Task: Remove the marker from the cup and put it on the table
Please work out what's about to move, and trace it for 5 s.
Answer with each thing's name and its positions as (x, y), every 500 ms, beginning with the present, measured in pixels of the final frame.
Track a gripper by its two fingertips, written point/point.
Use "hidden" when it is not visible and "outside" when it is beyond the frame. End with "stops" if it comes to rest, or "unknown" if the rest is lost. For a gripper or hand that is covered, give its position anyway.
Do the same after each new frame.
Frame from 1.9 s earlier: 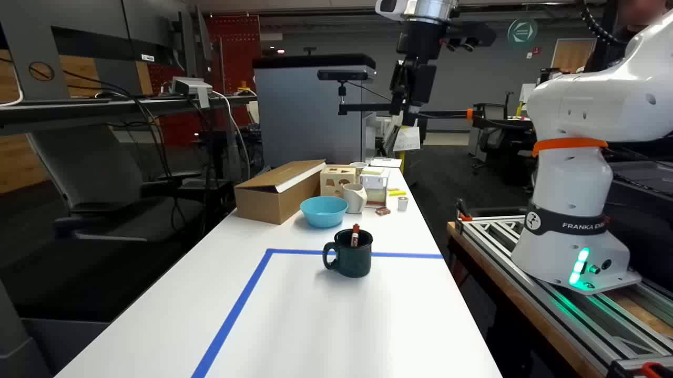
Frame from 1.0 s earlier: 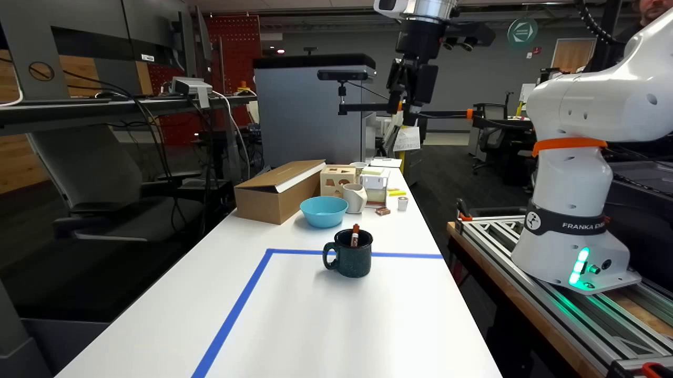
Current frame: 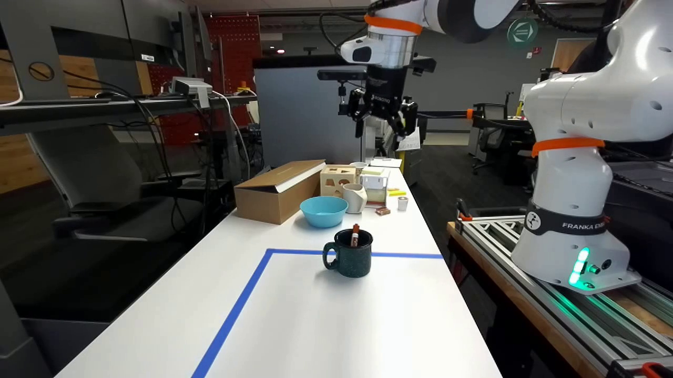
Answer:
gripper: (359, 137)/(392, 149) (345, 159)/(377, 169) (342, 177)/(374, 185) (343, 182)/(374, 190) (348, 201)/(380, 207) (340, 219)/(372, 227) (338, 226)/(358, 233) (336, 233)/(354, 239) (334, 235)/(347, 240) (333, 236)/(347, 242) (329, 231)/(342, 237)

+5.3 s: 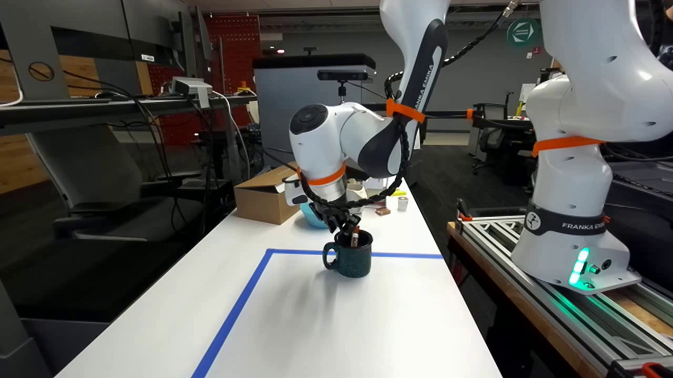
red and white marker: (354, 246) (354, 246) (352, 247) (350, 247) (348, 247) (346, 247) (339, 231) (330, 235) (314, 269) (302, 303) (300, 319)
gripper: (334, 230)/(345, 236) (343, 232)/(353, 237) (345, 233)/(356, 239) (350, 237)/(360, 242) (353, 239)/(358, 242) (349, 237)/(355, 239) (342, 219)/(348, 222) (335, 217)/(342, 220) (319, 255)/(326, 259) (306, 295)/(313, 299) (291, 304)/(308, 314)

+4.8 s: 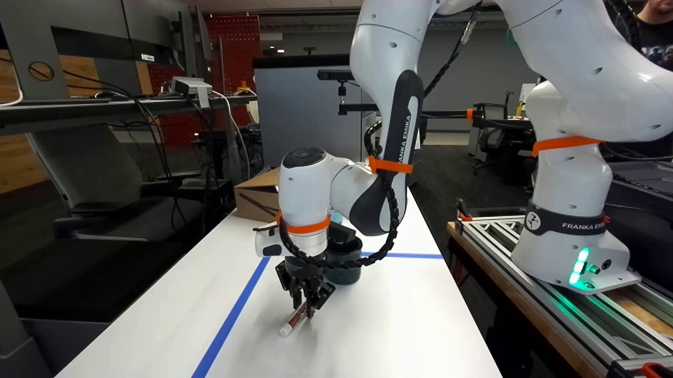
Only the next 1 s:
gripper: (298, 305)/(310, 312) (282, 293)/(309, 309) (293, 265)/(323, 282)

